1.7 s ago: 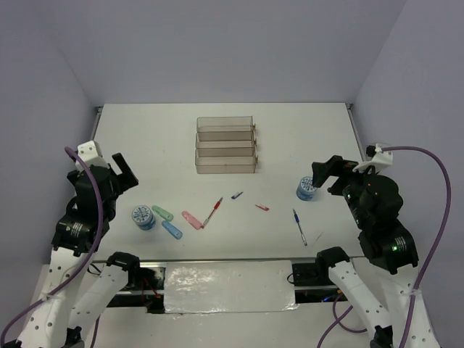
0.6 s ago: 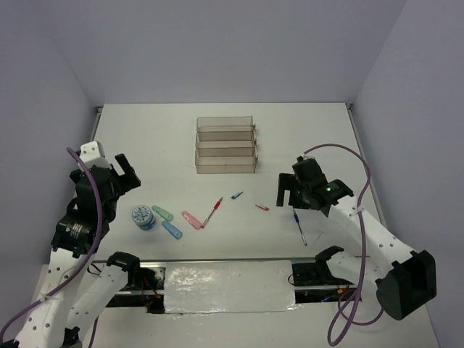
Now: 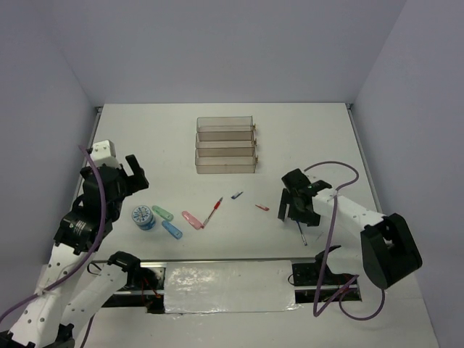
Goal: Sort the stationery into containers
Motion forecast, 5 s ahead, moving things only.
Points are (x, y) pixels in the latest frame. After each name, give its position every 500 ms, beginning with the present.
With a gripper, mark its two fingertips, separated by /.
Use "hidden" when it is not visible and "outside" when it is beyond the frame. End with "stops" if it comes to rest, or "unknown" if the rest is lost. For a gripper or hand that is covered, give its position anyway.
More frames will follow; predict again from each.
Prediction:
blue pen: (299, 227) (300, 219) (300, 212) (300, 205) (300, 197) (303, 193) (304, 192) (303, 192) (300, 192) (297, 193) (296, 194)
robot's left gripper: (114, 176)/(142, 169) (117, 176)/(145, 170) (117, 176)/(145, 170) (127, 173)/(154, 166) (205, 185)/(229, 187) (220, 177)/(244, 182) (219, 190)/(234, 173) (222, 200)/(232, 183) (228, 204)/(238, 188) (226, 206)/(236, 190) (226, 205)/(234, 192)
robot's right gripper: (285, 219)/(307, 224) (285, 224)/(296, 226) (290, 226)/(290, 226) (286, 203)/(286, 203) (295, 193)/(295, 193) (301, 195)/(301, 195) (305, 192)/(305, 192) (302, 192)/(302, 192) (299, 193)/(299, 193) (296, 194)/(296, 194) (295, 194)/(295, 194)

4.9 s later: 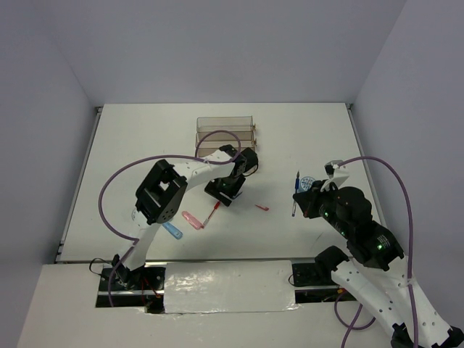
robot's left gripper: (226, 205)/(235, 191) (226, 204)/(233, 193) (225, 194)/(231, 184) (227, 193)/(237, 178) (225, 193)/(237, 178) (229, 206)/(241, 192) (224, 203)/(235, 189) (226, 205)/(236, 191) (226, 205)/(235, 194) (229, 202)/(234, 196) (232, 199)/(234, 196)

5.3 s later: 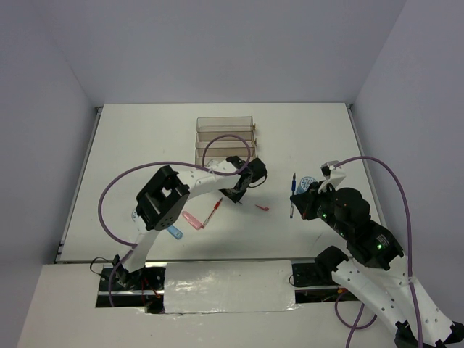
blue pen cap: (237, 201) (243, 197) (251, 192) (253, 191) (253, 191) hidden hidden hidden hidden hidden hidden
robot's left gripper: (232, 199)/(234, 196) (233, 194)/(233, 194) (228, 191)/(228, 191) (249, 174)/(258, 175) (255, 179)/(262, 187) (251, 185)/(253, 196) (255, 189)/(255, 199) (256, 194)/(256, 196) (251, 192)/(252, 194) (249, 166)/(251, 168) (227, 169)/(230, 169)

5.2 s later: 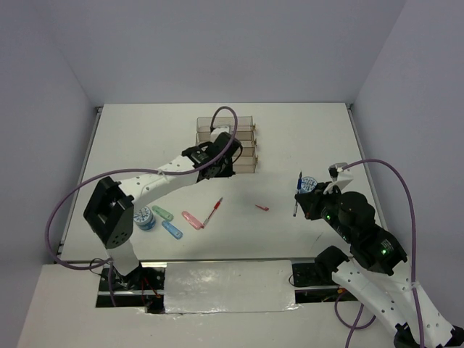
blue pen: (298, 194) (287, 197) (257, 213) (249, 213) (247, 210) (246, 205) (247, 203) (247, 201) (248, 198) (250, 194) (251, 188)
blue pen cap: hidden hidden (238, 174) (244, 171) (245, 172) (244, 173) (243, 173) (243, 174) (244, 176) (247, 173) (247, 167)
robot's left gripper: (226, 171)/(229, 171) (224, 188)/(227, 187) (234, 175)/(237, 174) (243, 170)/(246, 169) (243, 171)/(246, 170) (242, 172)/(245, 171) (241, 173)/(244, 172) (242, 174)/(244, 173) (243, 176)/(246, 175) (246, 175)/(249, 174) (246, 169)/(249, 169)
robot's right gripper: (297, 194)/(297, 194) (288, 197)/(288, 197) (255, 215)/(255, 215) (248, 215)/(248, 215) (247, 211)/(247, 211) (246, 205)/(246, 205) (247, 203)/(247, 203) (247, 201)/(247, 201) (247, 199)/(247, 199) (251, 195)/(251, 195) (252, 188)/(252, 188)

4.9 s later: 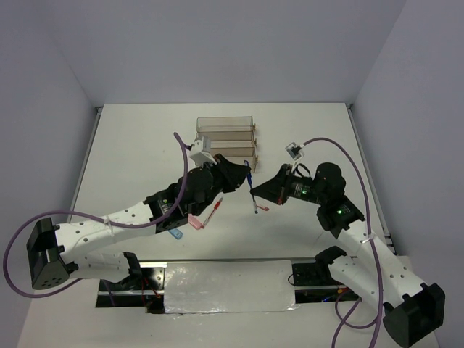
blue pen: (252, 189) (251, 184) (252, 178) (251, 179) (248, 167) (235, 137) (229, 143) (226, 157) (227, 168) stops
blue pen cap: (247, 167) (246, 165) (246, 158) (245, 159) (243, 149) (225, 123) (216, 137) (212, 154) (213, 168) stops
robot's left gripper: (247, 170)/(249, 169) (245, 167)/(248, 167) (246, 161)/(249, 161) (245, 162)/(247, 161) (238, 169)/(260, 165) (168, 173)/(193, 167) (150, 195)/(177, 197) (159, 196)/(185, 199) (160, 195)/(187, 199) (187, 203)/(211, 210) (205, 202)/(223, 211)
robot's right gripper: (252, 189)/(252, 189) (251, 184)/(251, 184) (251, 177)/(251, 177) (251, 179)/(251, 179) (251, 172)/(251, 172) (239, 142)/(239, 142) (230, 141)/(230, 141) (228, 157)/(229, 155) (228, 158)/(230, 149) (256, 116)/(283, 109) (266, 142)/(292, 143)

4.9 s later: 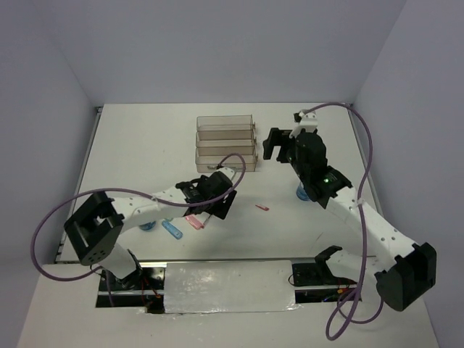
red pen: (212, 212) (214, 213) (217, 215) (210, 216) (192, 204) (187, 204) (187, 204) (180, 199) (179, 199) (181, 201) (183, 202)
robot's left gripper: (205, 201)/(223, 210) (210, 208)/(223, 216) (220, 213)/(220, 213) (214, 208)/(214, 208) (193, 194)/(193, 194) (190, 203)/(190, 203) (192, 203)/(192, 203) (180, 196)/(180, 196) (180, 196)/(180, 196) (184, 199)/(184, 199) (186, 201)/(186, 201)
robot's right gripper: (265, 141)/(290, 141) (268, 158)/(291, 159) (269, 160)/(289, 161) (274, 163)/(292, 172) (258, 186)/(279, 184) (254, 204)/(270, 192) (253, 183)/(276, 181) (269, 175)/(281, 197) (263, 195)/(273, 214) (262, 200)/(272, 217) (265, 203)/(272, 217)

